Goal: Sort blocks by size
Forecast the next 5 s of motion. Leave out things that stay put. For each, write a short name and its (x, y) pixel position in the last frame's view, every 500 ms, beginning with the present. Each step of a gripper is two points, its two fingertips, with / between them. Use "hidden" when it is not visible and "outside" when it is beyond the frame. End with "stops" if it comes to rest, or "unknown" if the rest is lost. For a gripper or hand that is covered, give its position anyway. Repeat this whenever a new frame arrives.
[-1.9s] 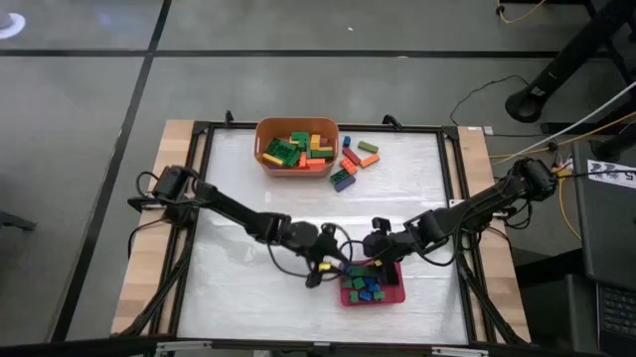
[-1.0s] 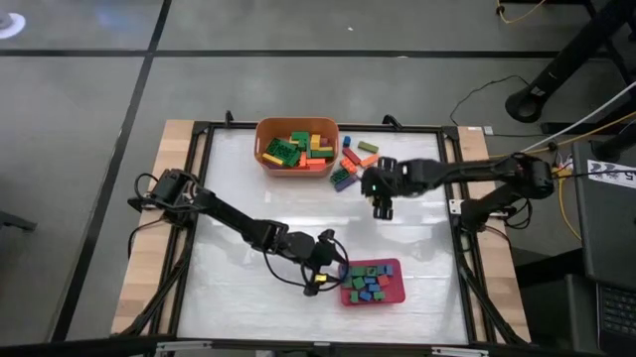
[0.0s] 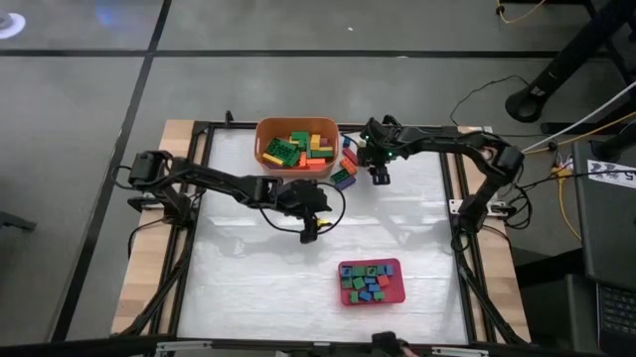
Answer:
long orange block: hidden hidden (369, 163) hidden (325, 150) stops
robot's left gripper: (331, 212)/(331, 224) (329, 210)/(329, 222) (319, 189)/(321, 201) (307, 168)/(310, 179) (312, 176)/(315, 187) (329, 186)/(332, 197) (337, 175)/(342, 186) (333, 173)/(338, 183) (339, 181)/(343, 192) (340, 180)/(343, 192) (324, 175)/(329, 187)
robot's right gripper: (369, 171)/(368, 159) (369, 168)/(368, 157) (371, 171)/(370, 166) (354, 165)/(354, 159) (324, 152)/(324, 144) (328, 144)/(331, 133) (352, 128)/(356, 116) (358, 132)/(361, 120) (358, 132)/(361, 120) (351, 163)/(355, 153) (344, 168)/(348, 159)

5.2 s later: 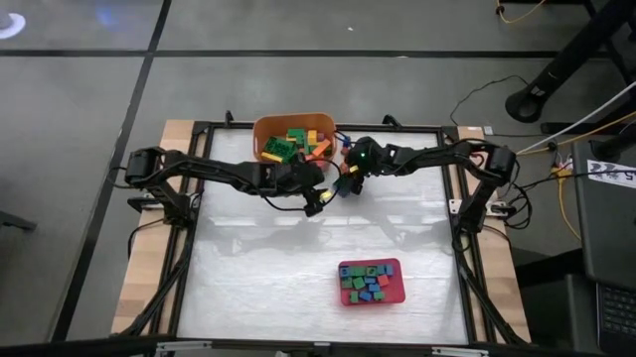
red-orange studded block: (346, 169) (337, 195) (338, 200) (339, 201) (338, 201) (338, 201) (338, 201) (337, 201) (334, 199) (324, 180) (315, 162)
wide green studded block: (341, 184) hidden (326, 209) (323, 205) (322, 206) (312, 185) (303, 164) (297, 152) stops
robot's left gripper: (322, 176)/(326, 188) (316, 187)/(321, 199) (322, 207)/(320, 219) (325, 199)/(322, 211) (323, 204)/(321, 212) (319, 185)/(319, 193) (296, 133)/(302, 146) (292, 131)/(300, 144) (290, 139)/(297, 152) (290, 157)/(296, 170) (294, 168)/(299, 182)
robot's right gripper: (345, 176)/(348, 167) (336, 205)/(338, 196) (337, 194)/(340, 184) (345, 195)/(347, 185) (345, 202)/(346, 192) (344, 203)/(346, 193) (341, 201)/(342, 191) (339, 208)/(341, 198) (339, 208)/(342, 198) (319, 182)/(320, 174) (320, 139)/(325, 128)

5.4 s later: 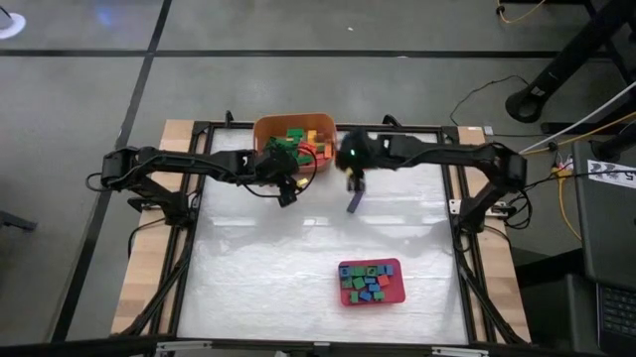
long orange block: (328, 149) (328, 149) (328, 149) (328, 149) (329, 150) (330, 150) (331, 151) (334, 153) (336, 155) (332, 157) (310, 172)
red-orange studded block: (307, 148) (307, 148) (307, 148) (307, 148) (308, 148) (309, 148) (311, 149) (315, 151) (318, 153) (314, 155) (299, 163)
long purple block: (355, 201) hidden hidden hidden hidden hidden (323, 142) (322, 144) (322, 145) (319, 148) (305, 157)
robot's left gripper: (295, 169)/(300, 184) (294, 170)/(300, 184) (288, 176)/(294, 189) (289, 181)/(295, 194) stops
robot's right gripper: (341, 167)/(342, 154) (358, 210)/(353, 199) (358, 209)/(353, 198) (354, 206)/(351, 201) (317, 159)/(315, 152) (319, 139)/(321, 128) (344, 148)/(346, 137) (334, 144)/(337, 134) (343, 116)/(348, 106) (341, 125)/(346, 116) (347, 131)/(353, 123)

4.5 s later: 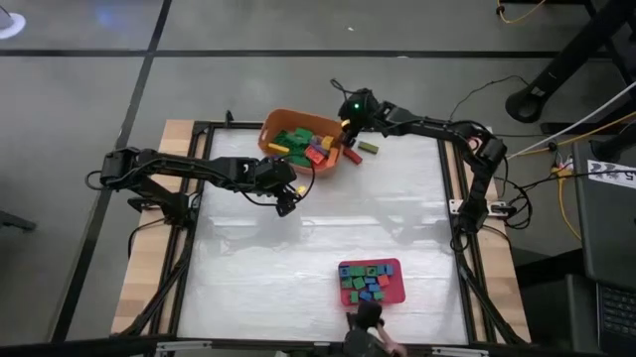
orange plastic bin: (301, 142) (291, 145) stops
long orange block: (332, 157) (310, 172) stops
red-orange studded block: (314, 155) (299, 163) stops
wide green studded block: (299, 159) (285, 163) stops
long purple block: (319, 148) (305, 157) stops
robot's right gripper: (341, 125)/(346, 116) (347, 131)/(353, 123) (346, 135)/(353, 131) (344, 139)/(351, 135) (345, 144)/(352, 140) (347, 141)/(351, 138) (361, 147)/(364, 144) (366, 220)/(368, 215) (373, 265)/(373, 257) (372, 268)/(372, 259) (356, 195)/(358, 186)

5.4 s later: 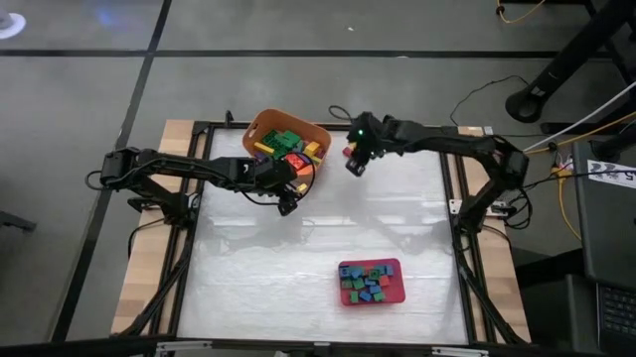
long dark red block: (352, 156) (352, 156) (352, 156) (352, 156) (352, 156) (352, 156) (351, 156) (348, 156) (333, 155) (319, 155) (307, 155)
robot's right gripper: (352, 157)/(357, 151) (352, 160)/(356, 154) (355, 158)/(359, 153) (352, 155)/(356, 149) (351, 155)/(356, 149) (352, 153)/(357, 147) (351, 159)/(355, 154) (352, 164)/(356, 159) (347, 157)/(349, 155) (317, 136)/(318, 132) (328, 141)/(333, 128)

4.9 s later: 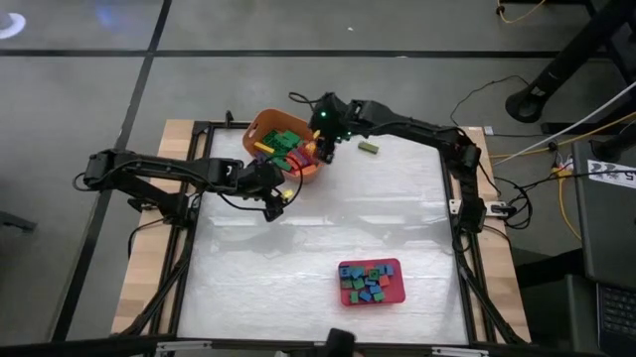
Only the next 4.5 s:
long olive green block: (368, 147) hidden hidden hidden hidden hidden hidden hidden hidden (281, 152)
robot's left gripper: (281, 184)/(287, 198) (280, 184)/(286, 198) (281, 184)/(287, 198) (281, 182)/(286, 197) (250, 182)/(255, 197) (252, 200)/(254, 215) (256, 202)/(258, 217) (255, 204)/(257, 219) (254, 202)/(257, 217) (255, 194)/(258, 209)
robot's right gripper: (316, 142)/(321, 130) (361, 142)/(367, 132) (367, 154)/(373, 144) (367, 153)/(372, 142) (367, 154)/(370, 147) (367, 158)/(368, 154) (355, 147)/(356, 142) (302, 141)/(303, 133) (305, 138)/(306, 129) (337, 160)/(336, 153)

